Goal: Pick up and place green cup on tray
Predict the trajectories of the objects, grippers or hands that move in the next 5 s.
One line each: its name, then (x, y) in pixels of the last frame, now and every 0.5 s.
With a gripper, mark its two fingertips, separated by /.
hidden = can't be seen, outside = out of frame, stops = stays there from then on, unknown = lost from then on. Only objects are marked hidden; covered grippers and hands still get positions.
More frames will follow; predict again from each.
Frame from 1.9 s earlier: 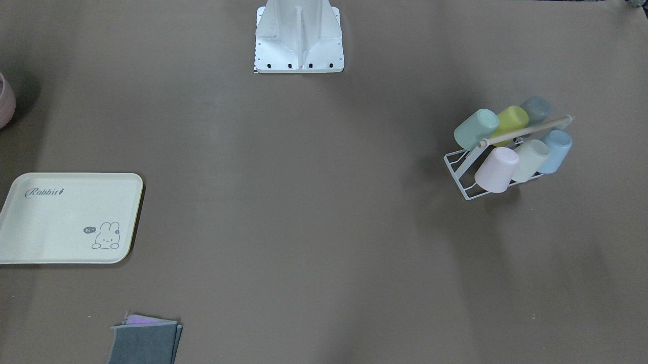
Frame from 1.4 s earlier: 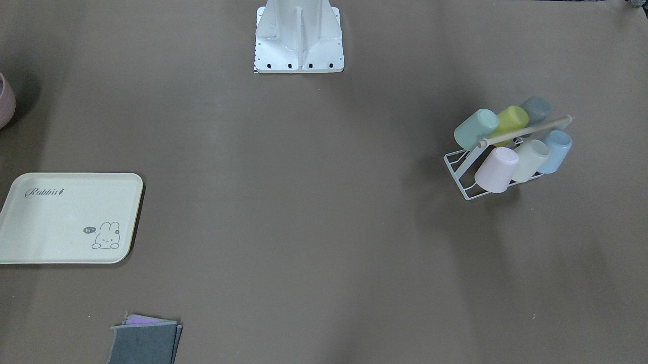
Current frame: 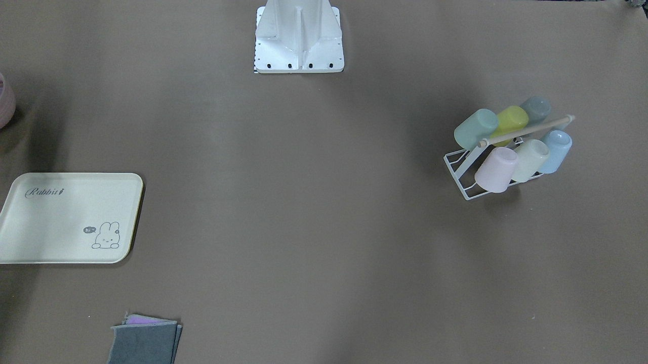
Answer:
robot's left gripper: outside (625, 116)/(582, 111) (566, 100)/(523, 83) (516, 85)/(488, 66) (504, 82)/(497, 65) (480, 86)/(492, 72) (457, 102)/(478, 89) (460, 114)/(480, 100) (456, 121)/(477, 107) (462, 128)/(482, 112) (464, 133)/(483, 117)
robot's right gripper: outside outside (7, 208)/outside (10, 211)/outside (9, 211)/outside (6, 210)/outside (5, 209)/outside (4, 209)/outside (2, 210)/outside (4, 209)/(1, 209) (8, 205)/(6, 205)

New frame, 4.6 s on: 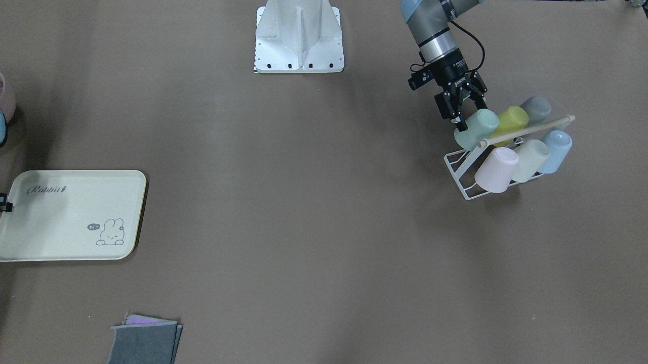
green cup: (476, 128) (476, 129) (477, 129) (477, 129) (490, 128) (492, 122) (498, 113) (519, 91) (500, 101) (456, 130) (393, 163)
white rabbit tray: (72, 215) (75, 219) (77, 223) (80, 227) (166, 218) (237, 201) (295, 184) (317, 174) (324, 173) (322, 177) (320, 181)
robot's left gripper: (465, 130)/(484, 114) (462, 135)/(480, 119) (465, 139)/(483, 123) (471, 141)/(487, 125) (486, 141)/(498, 129) (491, 135)/(503, 124) (494, 125)/(507, 114) (525, 96)/(541, 86) (501, 108)/(513, 104) (453, 141)/(460, 142) (384, 174)/(381, 173)
robot's right gripper: (7, 208)/(5, 208) (5, 205)/(3, 205) outside (5, 213)/(3, 213) (95, 209)/(93, 210) (180, 193)/(178, 193) (233, 176)/(231, 177) (260, 165)/(259, 165) (260, 164)/(259, 164) (257, 165)/(242, 167) (203, 171)/(167, 173)

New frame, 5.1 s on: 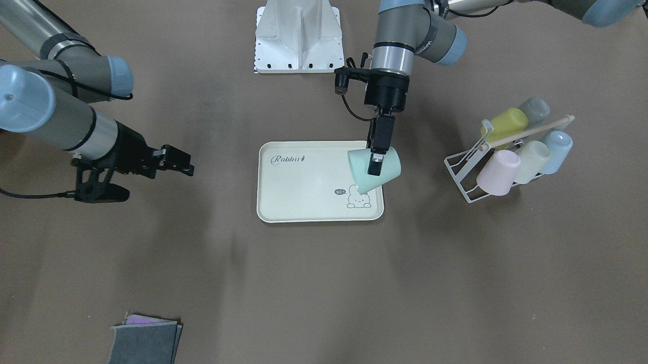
green cup: (374, 169) (329, 171) (300, 172) (301, 174) (303, 177) (306, 181) (306, 181) (305, 177) stops
robot's left gripper: (377, 175)/(372, 173) (326, 176)/(314, 165) (305, 186)/(288, 169) (309, 185)/(290, 165) (313, 191)/(294, 171) (316, 195)/(297, 176) (314, 192)/(296, 174) (313, 189)/(295, 170) stops
robot's right gripper: (193, 171)/(158, 174) (98, 168)/(62, 172) (15, 164)/outside outside outside outside outside outside stops

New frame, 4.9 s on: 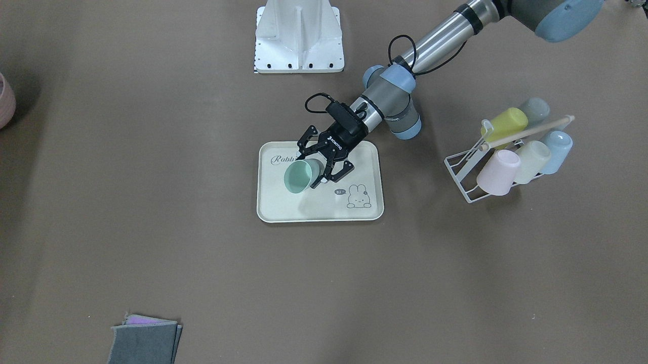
green cup: (303, 175) (302, 174) (302, 174) (302, 173) (301, 174) (296, 180) (292, 186) stops
robot's left gripper: (311, 186)/(293, 168) (310, 185)/(293, 167) (310, 185)/(293, 167) (311, 185)/(292, 166) (312, 185)/(293, 165) (314, 186)/(292, 164) (311, 184)/(287, 159) (306, 186)/(275, 158) (375, 227)/(327, 201) (562, 248)/(495, 231) (647, 202)/(601, 201)

